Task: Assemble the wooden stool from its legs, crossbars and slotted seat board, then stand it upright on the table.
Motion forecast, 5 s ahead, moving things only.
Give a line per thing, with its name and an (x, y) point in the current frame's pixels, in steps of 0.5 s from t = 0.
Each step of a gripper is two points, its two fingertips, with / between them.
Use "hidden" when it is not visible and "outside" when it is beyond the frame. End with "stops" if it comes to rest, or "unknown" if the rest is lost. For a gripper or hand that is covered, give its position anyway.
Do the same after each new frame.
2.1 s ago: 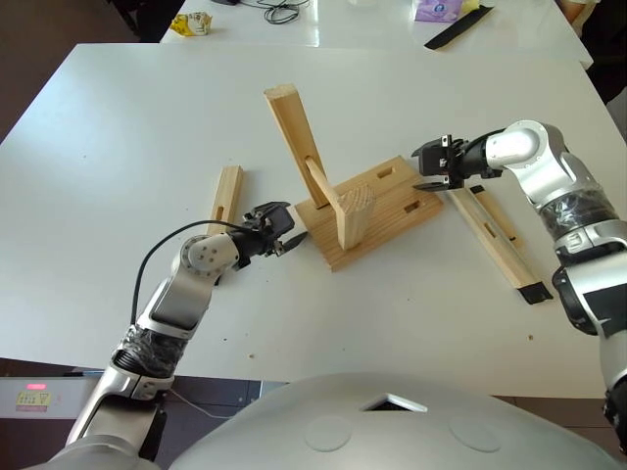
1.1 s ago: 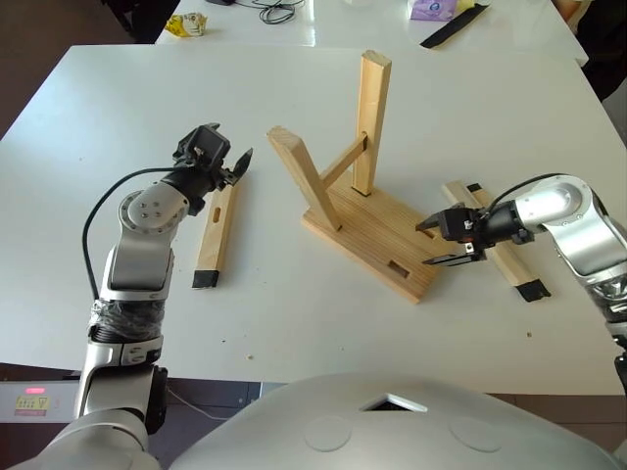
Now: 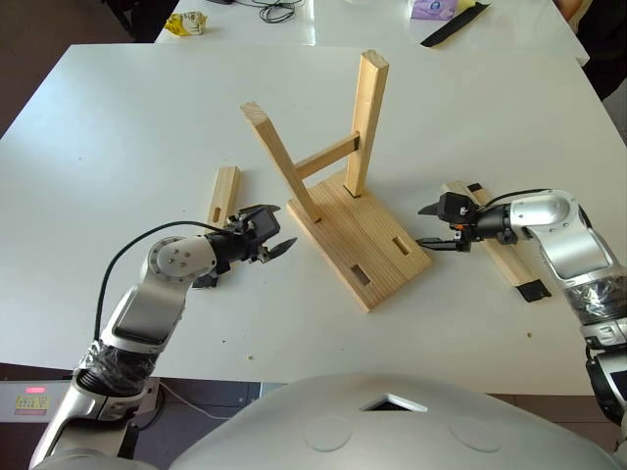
wooden seat board with two legs attached: (348, 203) (349, 204) (350, 205) (352, 206) (358, 207) (363, 209) stops
left gripper: (280, 208)/(297, 238) (285, 200)/(301, 230) (289, 193)/(306, 221) (288, 189)/(305, 217) (265, 202)/(285, 228) (248, 210)/(270, 236) (252, 205)/(276, 228) (256, 199)/(282, 221) stops
right gripper: (417, 212)/(415, 241) (407, 218)/(404, 247) (396, 224)/(393, 253) (396, 226)/(391, 256) (439, 215)/(425, 241) (475, 204)/(454, 228) (489, 198)/(466, 219) (502, 193)/(479, 210) (510, 190)/(486, 207) (513, 192)/(491, 213) (526, 193)/(507, 218)

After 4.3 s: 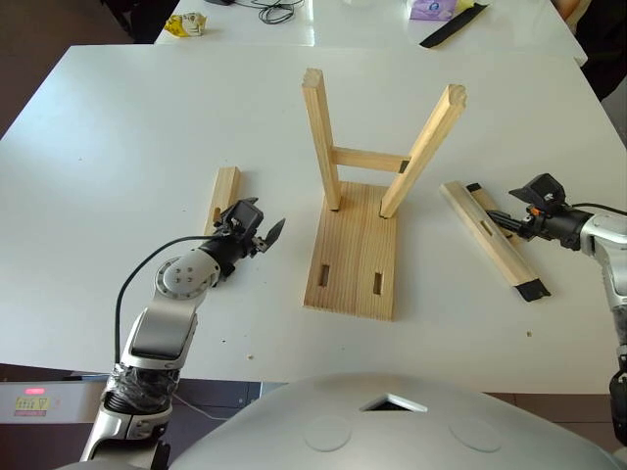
left gripper: (258, 198)/(285, 218) (259, 197)/(286, 218) (260, 197)/(286, 218) (261, 197)/(288, 218) (265, 196)/(291, 218) (269, 195)/(294, 218) (272, 194)/(296, 217) (274, 192)/(299, 215) (273, 191)/(297, 214) (271, 193)/(296, 215) (269, 194)/(294, 217)
right gripper: (508, 192)/(485, 211) (521, 193)/(501, 216) (534, 193)/(516, 221) (542, 195)/(528, 225) (533, 199)/(522, 230) (524, 203)/(515, 235) (513, 205)/(507, 238) (514, 199)/(510, 233) (513, 210)/(512, 244) (511, 201)/(505, 234) (519, 193)/(496, 221)

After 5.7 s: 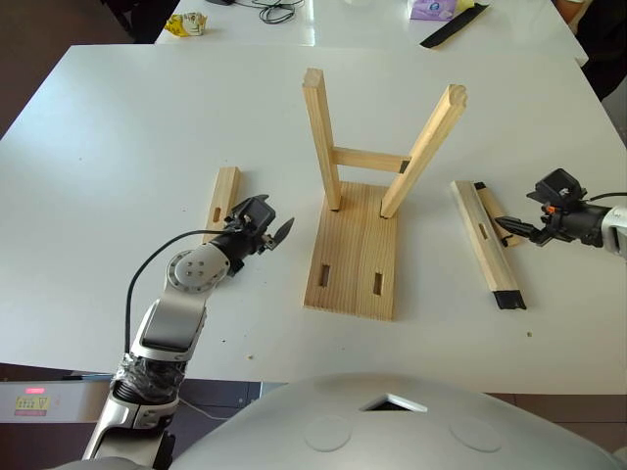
short wooden crossbar: (497, 214) (497, 214) (497, 214) (502, 203) (513, 159) (519, 43) (434, 61) (377, 102) (363, 128) (354, 146) (351, 156)
left gripper: (268, 195)/(294, 217) (270, 197)/(295, 219) (272, 199)/(296, 221) (261, 187)/(288, 208) (227, 149)/(258, 167) (170, 63)/(208, 73) (277, 53)/(298, 73) (359, 75)/(378, 106) (380, 106)/(397, 142) (383, 118)/(397, 151) (385, 139)/(393, 165)
right gripper: (526, 195)/(495, 219) (520, 203)/(495, 223) (515, 210)/(495, 226) (514, 205)/(499, 216) (522, 166)/(509, 174) (528, 59)/(514, 69) (448, 72)/(437, 93) (401, 123)/(394, 144) (392, 145)/(386, 170) (386, 158)/(379, 184) (383, 167)/(375, 193)

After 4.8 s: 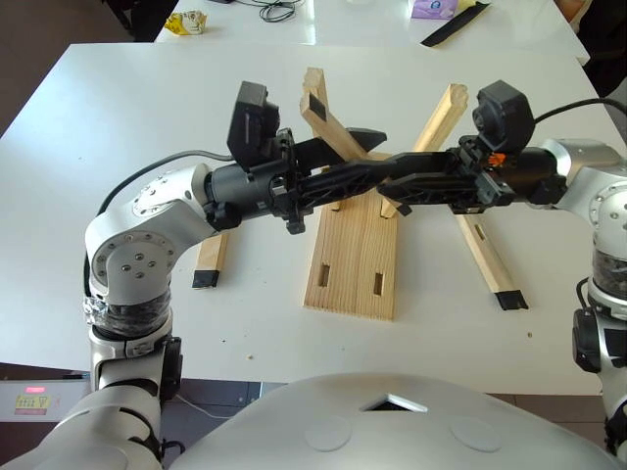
slotted wooden leg with black tip: (218, 227) (218, 227) (218, 227) (218, 227) (218, 227) (218, 227) (218, 227) (218, 228) (222, 231) (226, 238) (232, 246)
short wooden crossbar: (352, 152) (350, 164) (331, 153) (277, 150) (210, 171) (199, 195) (190, 202) (194, 201) (199, 207) (201, 214) (207, 220)
left gripper: (386, 135)/(395, 163) (383, 146)/(391, 168) (363, 135)/(371, 158) (307, 133)/(316, 155) (237, 158)/(244, 177) (223, 185)/(226, 206) (210, 194)/(211, 212) (213, 192)/(214, 211) (217, 197)/(220, 215) (220, 205)/(223, 223) (227, 211)/(230, 229)
right gripper: (384, 163)/(376, 189) (381, 173)/(374, 199) (385, 174)/(383, 206) (402, 177)/(399, 213) (427, 182)/(419, 215) (432, 180)/(419, 210) (427, 185)/(412, 214) (423, 193)/(409, 222) (422, 195)/(409, 226) stops

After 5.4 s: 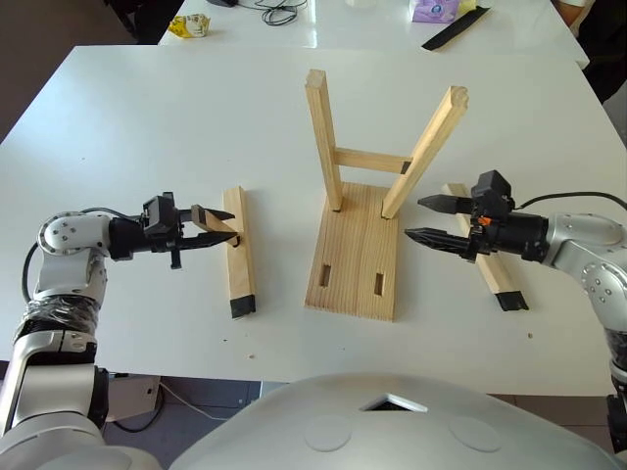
slotted wooden leg with black tip: (239, 252) (248, 237) stops
short wooden crossbar: (215, 225) (226, 210) stops
left gripper: (235, 216)/(238, 234) (244, 200)/(249, 216) (249, 200)/(257, 220) (246, 206)/(261, 234) (234, 192)/(252, 223) (238, 180)/(255, 216) (251, 153)/(266, 186) (270, 129)/(283, 158) (285, 122)/(299, 150) (282, 121)/(296, 149) (271, 115)/(287, 141)
right gripper: (417, 202)/(405, 231) (418, 200)/(404, 231) (417, 202)/(403, 233) (415, 203)/(401, 234) (416, 200)/(402, 231) (417, 195)/(402, 225) (416, 192)/(401, 223) (413, 191)/(397, 222) stops

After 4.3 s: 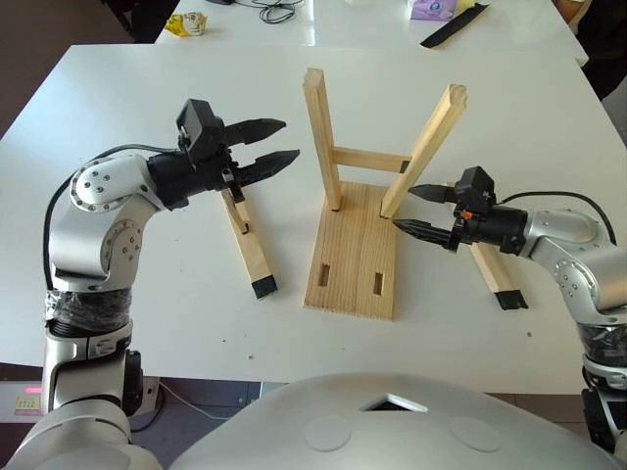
slotted wooden leg with black tip: (249, 239) (248, 237) (247, 235) (247, 235) (240, 235) (237, 237) (231, 236) (227, 236) (226, 236) (227, 237) (225, 225)
short wooden crossbar: (234, 211) (231, 210) (228, 210) (224, 211) (218, 211) (221, 210) (214, 210) (208, 209) (208, 209) (212, 210) (211, 198)
left gripper: (286, 123)/(300, 152) (275, 117)/(290, 144) (265, 112)/(281, 137) (313, 245)/(322, 273) (279, 268)/(288, 289) (255, 275)/(260, 299) (236, 274)/(239, 299) (212, 265)/(228, 285) (201, 253)/(230, 261) (206, 252)/(234, 255) (206, 243)/(231, 245)
right gripper: (409, 190)/(392, 221) (410, 191)/(393, 223) (410, 193)/(394, 224) (420, 203)/(404, 232) (422, 203)/(406, 233) (422, 203)/(404, 233) (422, 204)/(404, 232) (435, 212)/(414, 239) (439, 213)/(418, 240) (436, 211)/(415, 239) (434, 210)/(413, 238)

